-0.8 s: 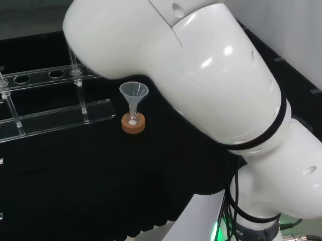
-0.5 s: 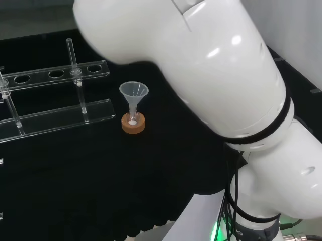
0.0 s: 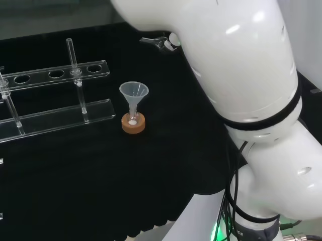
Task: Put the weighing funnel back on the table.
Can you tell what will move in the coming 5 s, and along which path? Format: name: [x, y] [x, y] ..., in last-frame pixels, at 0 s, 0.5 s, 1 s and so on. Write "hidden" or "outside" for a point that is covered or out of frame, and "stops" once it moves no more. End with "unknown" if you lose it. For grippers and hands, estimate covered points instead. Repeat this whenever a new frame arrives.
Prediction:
clear glass weighing funnel: [163, 43] [171, 41] [178, 42] [176, 53] [176, 67] [175, 78] [174, 83] [173, 86] [172, 88] stops
robot's hand: [169, 48] [180, 44] [183, 47] [180, 58] [178, 68] [176, 79] [173, 83] [173, 86] [172, 89] [171, 90] [169, 87]

